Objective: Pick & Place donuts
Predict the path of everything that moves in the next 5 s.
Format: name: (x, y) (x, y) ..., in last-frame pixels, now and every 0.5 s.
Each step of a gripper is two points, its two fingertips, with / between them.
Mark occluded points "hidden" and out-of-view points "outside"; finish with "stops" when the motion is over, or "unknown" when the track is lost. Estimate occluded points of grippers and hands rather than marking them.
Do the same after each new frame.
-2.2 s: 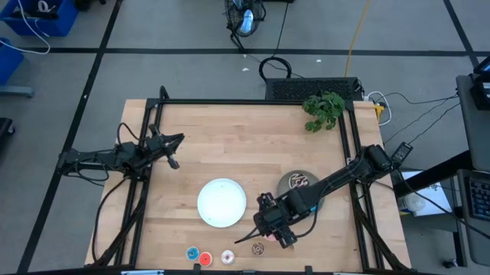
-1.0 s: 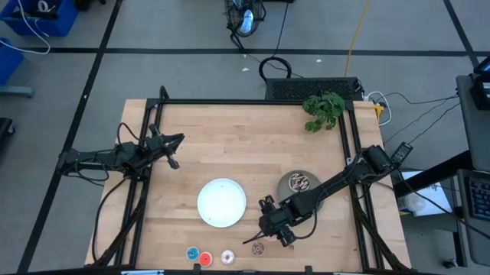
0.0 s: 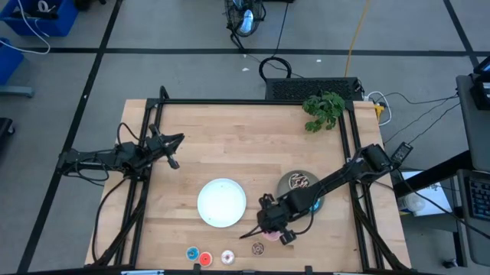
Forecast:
large pink donut: (272, 230) (275, 226) (278, 215) (277, 211) (278, 209) (281, 203) (285, 200) (289, 198) stops
robot's right gripper: (268, 227)/(268, 226) (271, 221)/(270, 220) (275, 208)/(275, 207) (275, 204)/(275, 203) (273, 203)/(273, 202) (279, 199)/(278, 198) (283, 193)/(282, 192) (288, 193)/(288, 193) (289, 196)/(288, 189) (289, 194)/(288, 183) (292, 188)/(291, 182)

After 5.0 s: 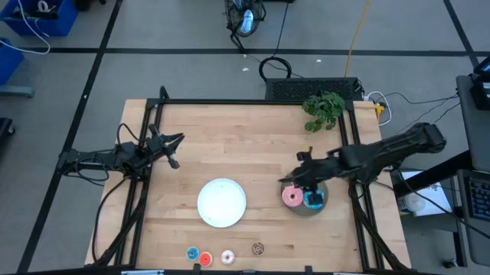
robot's left gripper: (184, 133)/(185, 135) (183, 131)/(184, 132) (181, 129)/(183, 131) (188, 140)/(189, 142) (202, 161)/(202, 164) (211, 207)/(211, 210) (208, 228)/(209, 231) (203, 246)/(204, 249) (192, 243)/(194, 258) (192, 241)/(194, 255) (189, 239)/(191, 252)
robot's right gripper: (293, 187)/(292, 182) (296, 170)/(296, 169) (301, 166)/(301, 166) (304, 168)/(304, 168) (306, 168)/(306, 168) (306, 167)/(306, 167) (313, 165)/(313, 165) stops

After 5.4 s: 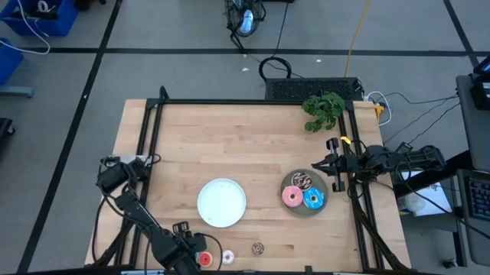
small blue donut: (192, 254) (192, 254) hidden hidden hidden hidden hidden hidden hidden (227, 194) (227, 194)
robot's left gripper: (190, 242)/(192, 255) (192, 244)/(193, 256) (189, 244)/(189, 246) (200, 210)/(200, 211) (215, 189)/(215, 190) (224, 189)/(224, 191) (225, 188)/(225, 190) (224, 183)/(226, 194) (219, 177)/(223, 192) (208, 199)/(210, 207) (211, 236)/(211, 236)

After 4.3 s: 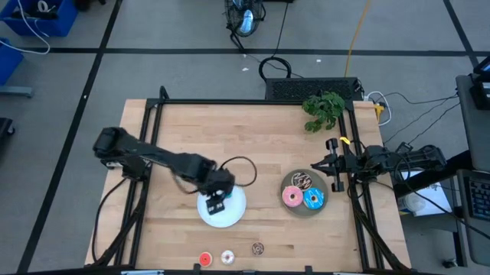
robot's left gripper: (213, 189)/(217, 201) (204, 223)/(204, 224) (218, 246)/(218, 247) (224, 245)/(224, 246) (217, 258)/(216, 260) (212, 266)/(212, 268) (205, 254)/(205, 263) (208, 248)/(208, 265) (208, 244)/(207, 260) stops

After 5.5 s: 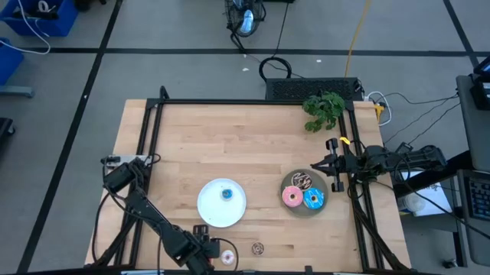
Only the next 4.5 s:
small red donut: (205, 259) hidden (204, 239) (202, 219) hidden hidden hidden hidden hidden hidden
robot's left gripper: (208, 248)/(207, 262) (204, 257)/(204, 258) (204, 236)/(204, 237) (202, 216)/(202, 218) (211, 184)/(211, 186) (215, 190)/(216, 191) (214, 190)/(214, 191) (217, 190)/(217, 192) (215, 194)/(216, 198) (216, 188)/(217, 201)

